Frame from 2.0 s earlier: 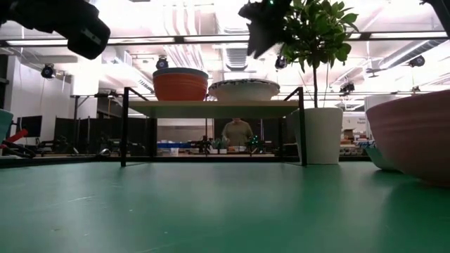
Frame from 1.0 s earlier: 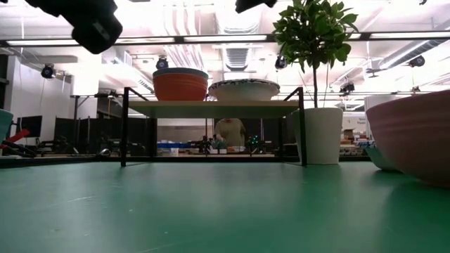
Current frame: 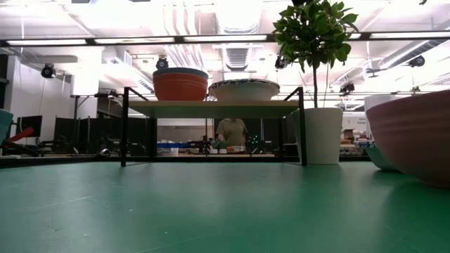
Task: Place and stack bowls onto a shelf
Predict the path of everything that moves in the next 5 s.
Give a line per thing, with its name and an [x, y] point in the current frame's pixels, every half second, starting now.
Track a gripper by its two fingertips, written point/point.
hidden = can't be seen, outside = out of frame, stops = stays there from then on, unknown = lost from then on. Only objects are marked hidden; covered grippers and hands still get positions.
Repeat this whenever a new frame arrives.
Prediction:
teal bowl: [3, 129] [3, 129] [3, 129] [3, 126] [3, 123] [4, 121] [110, 39] [177, 26] [182, 44] [180, 53] [180, 61]
robot's left gripper: outside outside outside outside outside outside [103, 12]/[103, 12] [169, 21]/[169, 21] [168, 54]/[168, 54] [170, 58]/[170, 58] [175, 58]/[175, 57]

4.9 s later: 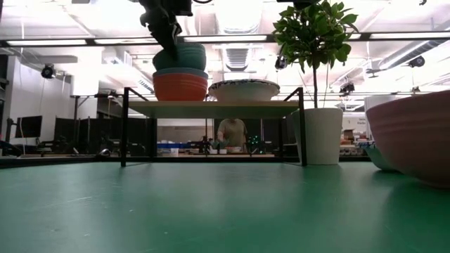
teal bowl: [179, 60] [181, 65] [181, 65] [181, 66] [181, 74] [181, 76] stops
robot's left gripper: [175, 58]/[175, 58] [177, 56]/[175, 56] [182, 37]/[180, 35] [188, 26]/[188, 26] [189, 54]/[189, 54] [182, 47]/[182, 47] [166, 60]/[166, 60] [163, 35]/[163, 35] [146, 6]/[146, 6] [138, 10]/[138, 10] [138, 20]/[138, 20]
robot's right gripper: outside outside outside outside outside outside outside outside [273, 29]/[275, 34] [313, 87]/[316, 90] [362, 131]/[365, 130]

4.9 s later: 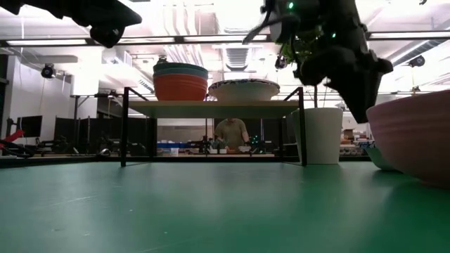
white paper bowl with patterned rim: [398, 153] [398, 153] [398, 153] [404, 153] [401, 151] [402, 150] [335, 141] [306, 141] [303, 147] [301, 152] [299, 144]
white paper bowl with patterned rim: [398, 156] [398, 156] [398, 156] [404, 157] [401, 155] [402, 154] [334, 146] [305, 146] [303, 152] [301, 156] [300, 156]
robot's right gripper: [360, 125]/[363, 124] [368, 140]/[371, 138] [367, 142]/[370, 140] [376, 150]/[379, 147] [382, 147]/[387, 142] [396, 153]/[397, 150] [321, 127]/[321, 127] [276, 122]/[279, 124] [289, 124]/[288, 126] [297, 139]/[296, 139] [296, 140]/[296, 140]

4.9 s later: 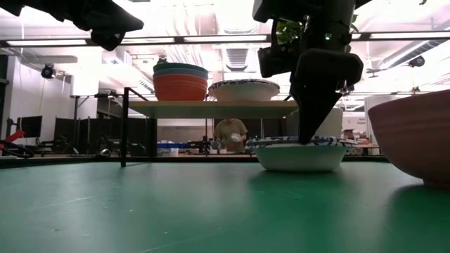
white paper bowl with patterned rim: [301, 152] [292, 114] [268, 66] [243, 39] [244, 62] [245, 78] [244, 84] [243, 91] stops
white paper bowl with patterned rim: [301, 156] [294, 156] [290, 157] stops
robot's left gripper: [139, 24]/[139, 24] [139, 24]/[139, 24] [139, 24]/[139, 24] [139, 25]/[139, 25] [139, 25]/[139, 25] [139, 25]/[139, 25] [139, 25]/[139, 25] [139, 25]/[139, 25] [141, 5]/[141, 5] outside outside
robot's right gripper: [299, 143]/[298, 143] [286, 108]/[286, 108] [260, 26]/[260, 26] [247, 21]/[247, 21] [247, 59]/[247, 58] [237, 36]/[239, 36] [243, 66]/[244, 66] [238, 38]/[238, 38] outside/[282, 9] [408, 83]/[423, 87] [429, 118]/[431, 118]

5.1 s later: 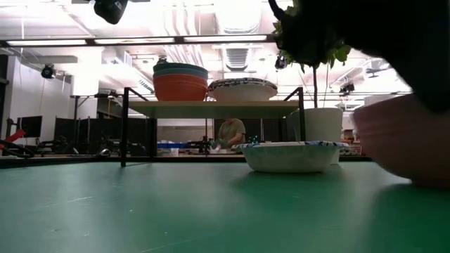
pink bowl: [415, 138] [357, 61] [223, 21] [207, 36] [191, 49] [181, 58] [181, 58] [181, 58] [181, 63] [181, 68] [182, 71]
robot's left gripper: outside outside outside outside outside outside outside [178, 38]/[178, 38] [179, 42]/[179, 42] [184, 44]/[184, 44] [190, 39]/[190, 39]
robot's right gripper: [445, 113]/[445, 113] outside outside [201, 29]/[201, 29] [198, 45]/[198, 45] [193, 41]/[195, 40] [190, 2]/[191, 3] outside outside outside [209, 2]/[209, 4]

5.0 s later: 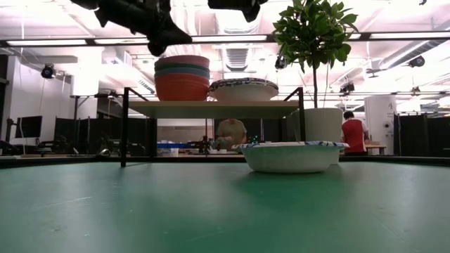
robot's left gripper: [190, 39]/[190, 39] [177, 30]/[177, 30] [167, 43]/[167, 43] [164, 46]/[164, 46] [164, 47]/[164, 47] [163, 59]/[163, 59] [153, 24]/[153, 24] outside outside outside outside
robot's right gripper: [209, 2]/[209, 4] [212, 20]/[213, 21] [211, 53]/[213, 53] [212, 52]/[213, 53] [209, 53]/[210, 54] [208, 52]/[209, 52] [206, 43]/[207, 44] [250, 30]/[250, 30] [285, 58]/[285, 59] [305, 117]/[299, 120] [300, 146]/[296, 145]

